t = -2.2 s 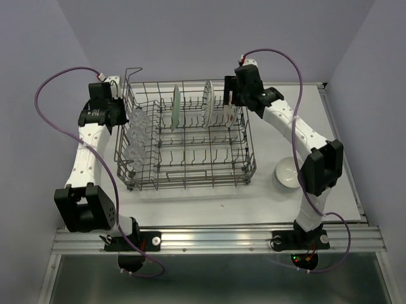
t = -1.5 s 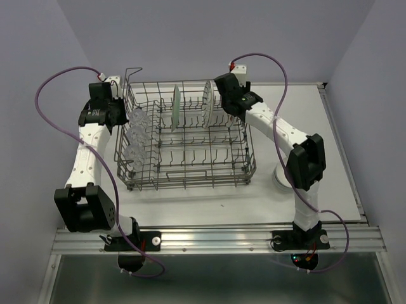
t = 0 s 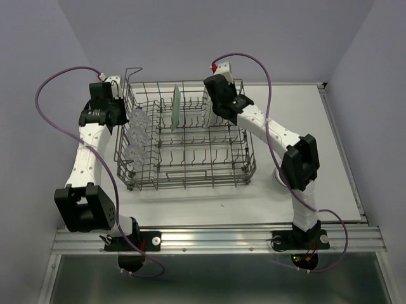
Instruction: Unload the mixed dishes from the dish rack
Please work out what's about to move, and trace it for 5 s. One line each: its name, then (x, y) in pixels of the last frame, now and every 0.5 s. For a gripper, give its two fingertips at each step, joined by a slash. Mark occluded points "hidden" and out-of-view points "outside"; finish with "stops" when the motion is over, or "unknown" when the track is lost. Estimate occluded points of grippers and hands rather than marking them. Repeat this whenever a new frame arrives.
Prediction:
white watermelon-pattern plate: hidden hidden (269, 62) (277, 81) (287, 105) (285, 111) (283, 116) (282, 120) stops
robot's right gripper: (233, 96)/(235, 95) (234, 83)/(236, 83) (255, 66)/(257, 67) (324, 98)/(325, 100) (300, 108)/(302, 109) (292, 117)/(293, 118) (291, 117)/(297, 123) (297, 115)/(310, 127) (288, 93)/(305, 102) (228, 81)/(248, 85) (203, 98)/(224, 101)

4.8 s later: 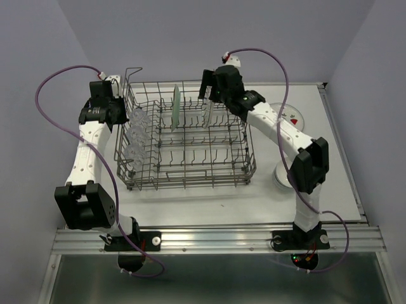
robot's right gripper: (202, 89)/(224, 92) (205, 95)/(224, 98) (208, 101)/(216, 102) (209, 101)/(212, 100) (208, 100)/(211, 100) (210, 100)/(213, 100) (210, 98)/(213, 98) (211, 95)/(214, 95) (209, 94)/(212, 94) (211, 87)/(214, 87) (213, 80)/(216, 80)

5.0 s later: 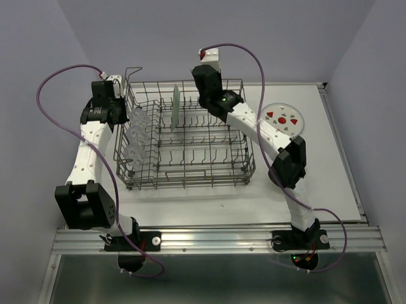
white plate with dark stripes: hidden hidden hidden (296, 110) (292, 116) (291, 119) (290, 121) (287, 120) (281, 119) stops
robot's left gripper: (121, 117)/(122, 117) (121, 117)/(122, 117) (121, 116)/(122, 116) (121, 116)/(122, 116) (121, 115)/(122, 115) (121, 115)/(122, 115) (121, 115)/(122, 115) (121, 115)/(122, 115) (121, 115)/(122, 115) (114, 111)/(124, 109) (119, 81)/(144, 78)
robot's right gripper: (214, 78)/(217, 78) (282, 56)/(285, 57) (315, 103)/(317, 105) (304, 109)/(305, 110) (299, 117)/(301, 118) (297, 117)/(302, 122) (297, 118)/(308, 128) (291, 118)/(304, 126) (285, 120)/(301, 128) (293, 111)/(311, 120) (269, 98)/(287, 104)

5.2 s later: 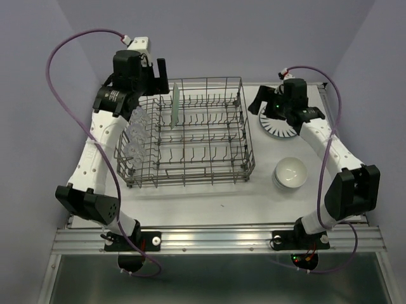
green flower plate: (175, 106) (175, 106) (175, 106) (175, 106) (175, 106) (175, 103) (170, 92) (161, 77) hidden (215, 110) (212, 102)
robot's left gripper: (142, 83)/(166, 82) (164, 95)/(186, 95) (170, 101)/(188, 100) (177, 105)/(181, 105) (176, 104)/(180, 104) (174, 101)/(179, 100) (171, 88)/(176, 88) (170, 70)/(175, 71) (210, 109)/(213, 114) (212, 114)/(213, 118) (213, 110)/(214, 114)
robot's right gripper: (249, 107)/(267, 111) (240, 126)/(250, 127) (245, 133)/(245, 133) (245, 133)/(245, 134) (245, 134)/(245, 134) (245, 134)/(245, 134) (244, 134)/(245, 134) (236, 133)/(252, 138) (247, 86)/(267, 95) (236, 92)/(253, 100) (227, 107)/(233, 110)

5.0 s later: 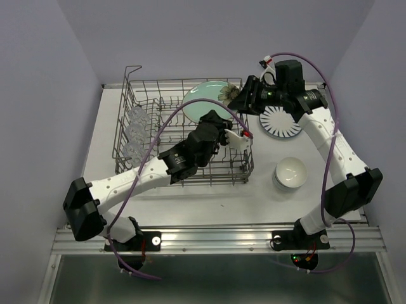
green flower plate: (212, 102) (216, 98) (246, 85) (283, 92) (286, 113) (284, 117) stops
robot's left gripper: (213, 110)/(214, 114) (211, 101)/(217, 122) (205, 83)/(223, 105) (146, 83)/(172, 81) (120, 104)/(141, 94) (115, 115)/(135, 104) (109, 113)/(131, 102) (108, 117)/(130, 106) (109, 111)/(132, 101) (127, 104)/(150, 98) (131, 104)/(154, 99)
robot's right gripper: (227, 107)/(233, 110) (230, 105)/(231, 105) (261, 81)/(262, 82) (300, 107)/(300, 108) (296, 121)/(296, 122) (294, 121)/(296, 123) (289, 120)/(297, 131) (288, 119)/(301, 131) (287, 110)/(306, 120) (238, 112)/(258, 114) (245, 127)/(248, 128)

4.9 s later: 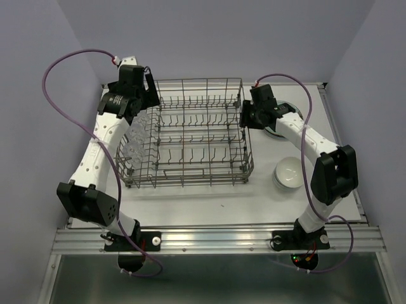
robot's left gripper: (129, 105)/(152, 99) (130, 108)/(153, 103) (138, 108)/(159, 104) (136, 115)/(154, 107) (136, 119)/(150, 108) (131, 121)/(144, 109) (131, 121)/(143, 108) (133, 120)/(142, 110) (132, 119)/(143, 108) (132, 106)/(144, 94) (136, 86)/(151, 73)
robot's right gripper: (242, 125)/(249, 125) (245, 130)/(245, 130) (245, 130)/(245, 130) (244, 130)/(244, 130) (243, 130)/(243, 130) (242, 131)/(242, 131) (242, 131)/(242, 131) (241, 131)/(241, 131) (241, 131)/(241, 131) (241, 131)/(241, 131) (229, 117)/(249, 120)

